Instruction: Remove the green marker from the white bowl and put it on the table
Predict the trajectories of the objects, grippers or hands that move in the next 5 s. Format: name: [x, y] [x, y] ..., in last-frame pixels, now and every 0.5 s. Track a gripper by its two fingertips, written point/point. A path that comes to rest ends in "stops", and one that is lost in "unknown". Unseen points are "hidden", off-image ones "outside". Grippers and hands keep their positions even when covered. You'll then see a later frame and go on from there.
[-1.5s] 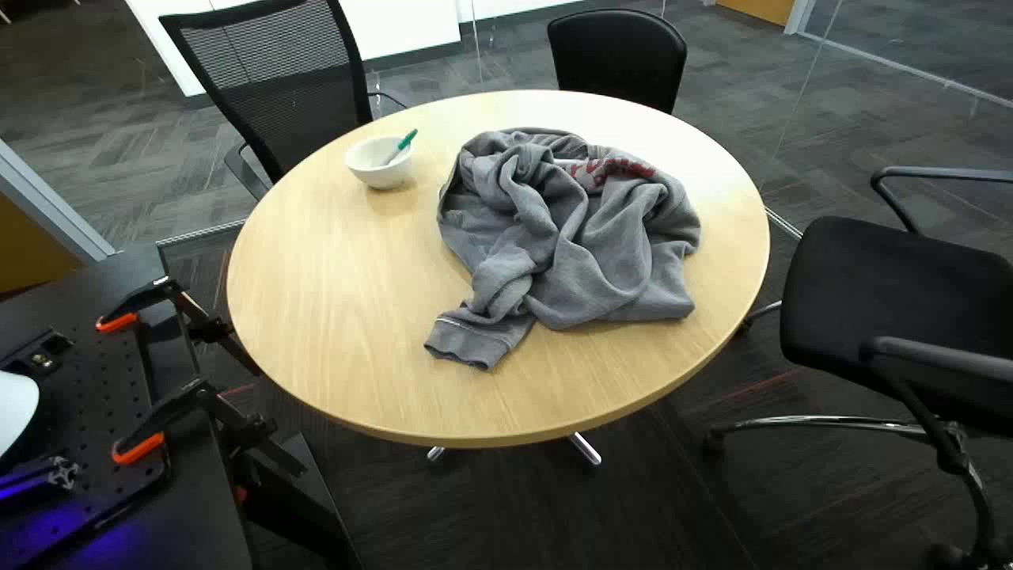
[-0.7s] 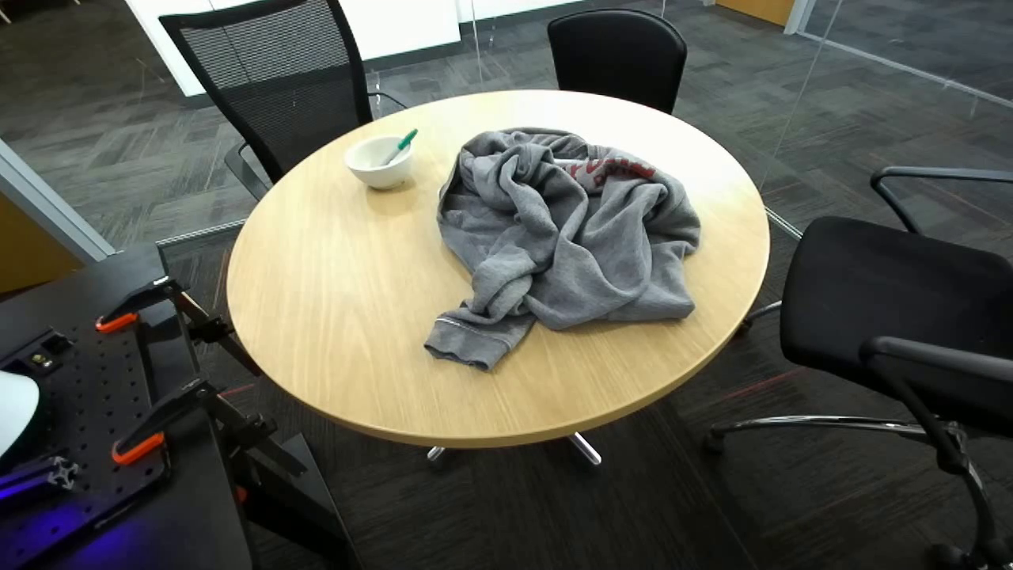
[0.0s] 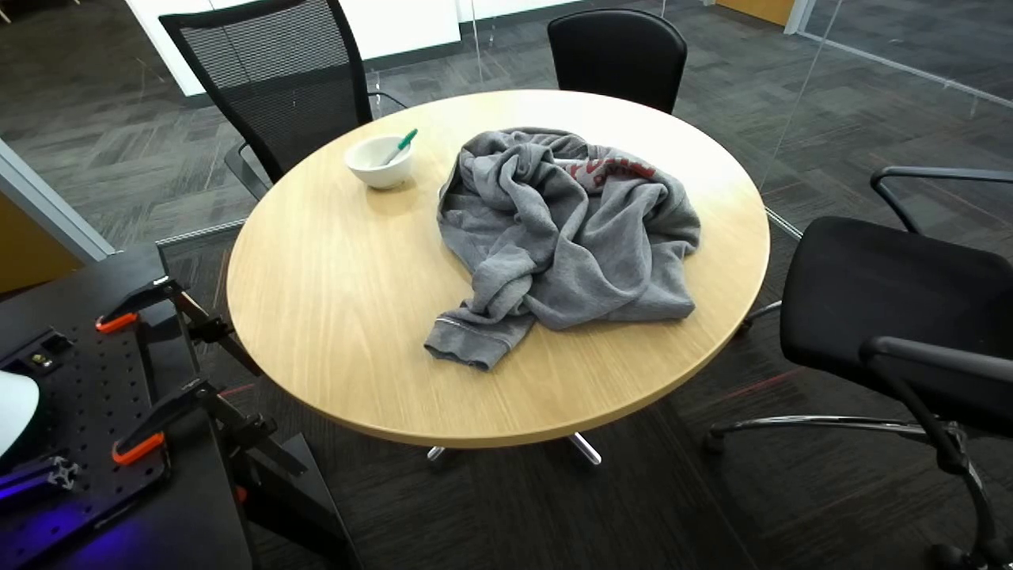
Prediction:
gripper: outside outside outside [327, 26]/[305, 5] [352, 53]/[330, 37] [362, 76]/[342, 61] [368, 109]/[348, 93] [366, 128]/[347, 113] [368, 128]/[348, 112] [364, 127]/[346, 111] [357, 143]/[342, 126]

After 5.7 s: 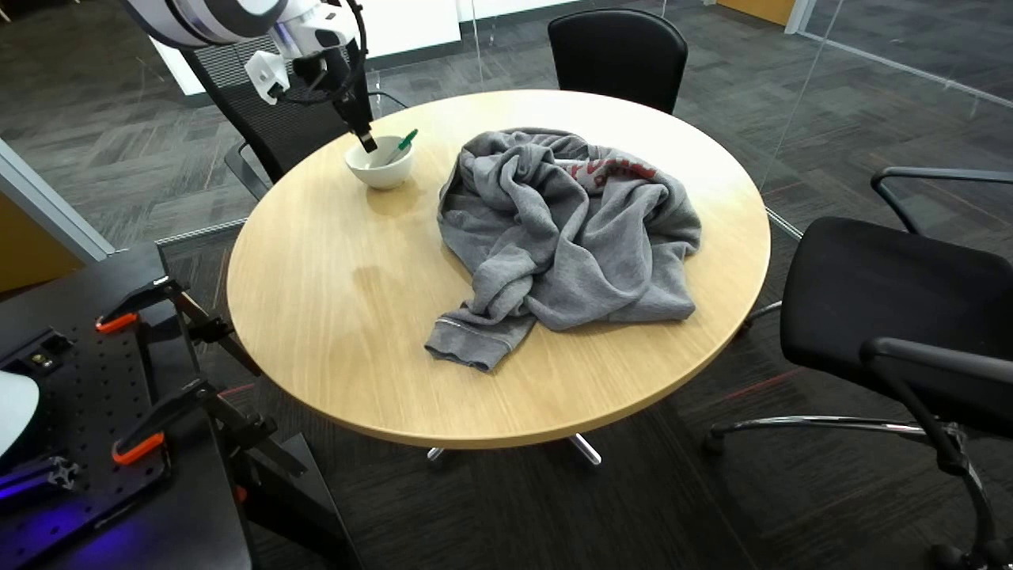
green marker: [396, 152] [396, 152] [396, 152] [396, 152] [394, 151] [388, 141] [377, 117] [362, 96] [330, 99] [304, 147] [308, 181]
gripper: [372, 148]/[356, 131] [376, 150]/[365, 139] [388, 151]/[377, 140] [397, 153]/[390, 144] [399, 152]/[396, 150] [394, 144]/[392, 141] [383, 115]/[381, 113] [371, 91]/[370, 90] [336, 96]/[336, 95] [310, 152]/[310, 150] [312, 185]/[311, 182]

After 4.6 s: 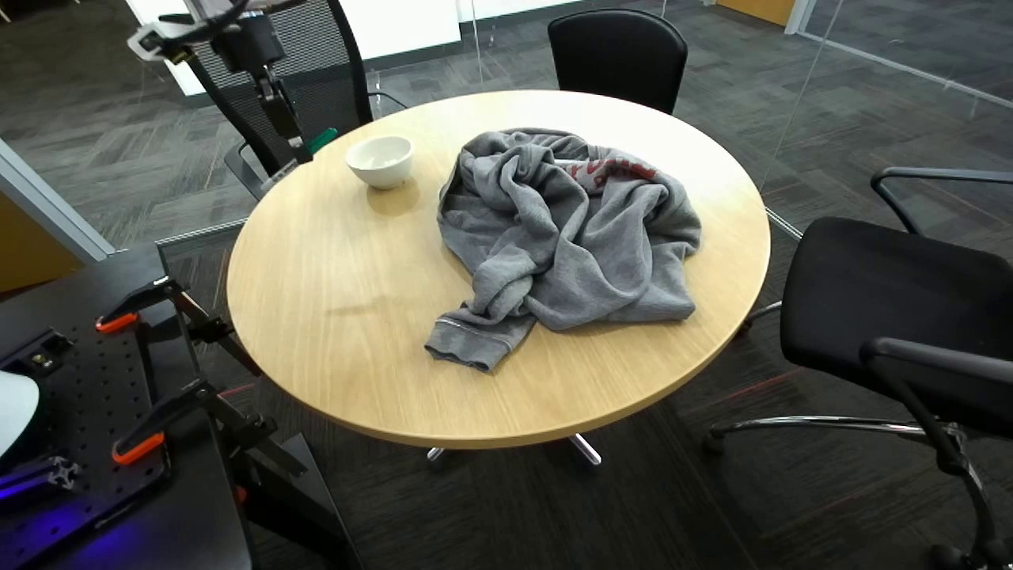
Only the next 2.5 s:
green marker: [299, 158] [310, 187] [322, 215] [335, 232] [340, 241] [340, 241]
gripper: [307, 160]/[307, 158] [317, 190]/[316, 187] [331, 223]/[331, 219] [340, 233]/[339, 228] [343, 233]/[339, 213] [325, 201]/[321, 176]

